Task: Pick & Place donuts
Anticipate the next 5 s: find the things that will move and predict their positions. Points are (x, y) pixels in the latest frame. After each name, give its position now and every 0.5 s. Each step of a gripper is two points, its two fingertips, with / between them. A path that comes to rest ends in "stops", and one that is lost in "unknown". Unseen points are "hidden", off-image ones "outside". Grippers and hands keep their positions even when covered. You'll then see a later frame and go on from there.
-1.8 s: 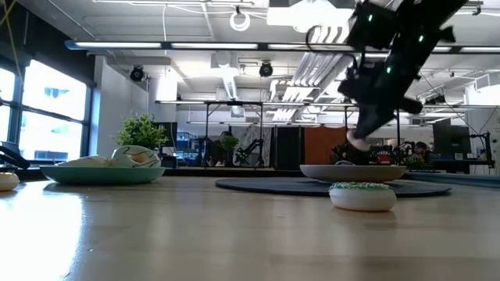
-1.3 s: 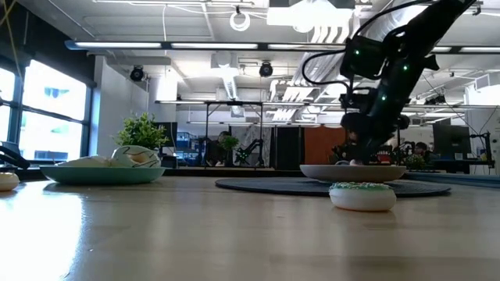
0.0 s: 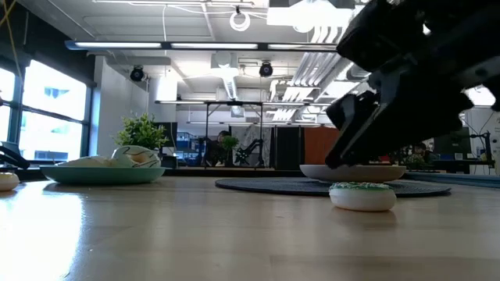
donut with green sprinkles: (362, 197) (369, 197) (372, 198) (327, 129) (351, 151) (356, 166) hidden hidden hidden hidden hidden
robot's left gripper: outside outside outside outside outside outside outside (69, 55)/(67, 50) (8, 145)/(6, 142) outside outside
robot's right gripper: (344, 155)/(329, 158) (352, 191)/(339, 189) (353, 194)/(351, 195) (306, 104)/(306, 105) (343, 148)/(344, 148) (342, 151)/(346, 152) (272, 69)/(276, 76) (236, 83)/(240, 88) (238, 88)/(242, 92) stops

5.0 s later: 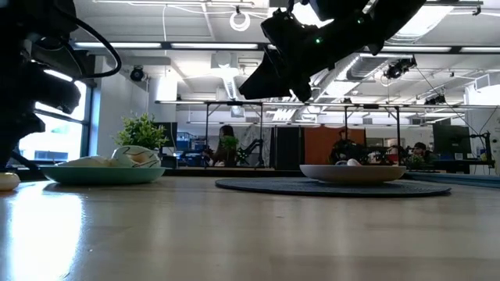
golden orange donut: (2, 182) (56, 119) (131, 59) (191, 39) (212, 37) (220, 41) (228, 57) (313, 88) (376, 157) (373, 165) hidden
robot's left gripper: outside (15, 153)/(13, 152) (137, 57)/(137, 56) (193, 27)/(193, 26) (211, 22)/(211, 22) (219, 36)/(218, 30) (222, 58)/(219, 41) (214, 89)/(212, 74) (214, 88)/(213, 73) (214, 88)/(213, 73) (206, 55)/(203, 38)
robot's right gripper: (240, 91)/(244, 95) (234, 73)/(233, 72) (224, 20)/(219, 22) (224, 28)/(218, 28) (225, 34)/(220, 36) (223, 31)/(220, 32) (228, 50)/(227, 51) (308, 85)/(308, 85) (371, 152)/(372, 150) (363, 161)/(364, 155) (365, 126)/(367, 121)

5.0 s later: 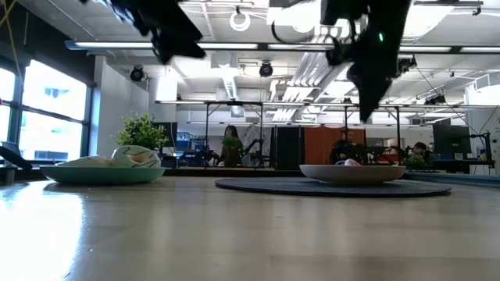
robot's left gripper: (206, 55)/(203, 38) (146, 9)/outside (115, 29)/(103, 11) (116, 30)/(102, 13) (121, 48)/(105, 32) (123, 55)/(106, 41) (123, 61)/(108, 48) (124, 62)/(108, 49) (124, 62)/(108, 49) (123, 66)/(107, 53) (123, 66)/(107, 53)
robot's right gripper: (365, 126)/(367, 121) (352, 36)/(354, 41) (378, 6)/(367, 18) (401, 17)/(390, 27) (399, 30)/(390, 36) (405, 28)/(393, 35) (408, 35)/(394, 43) (391, 52)/(386, 59) stops

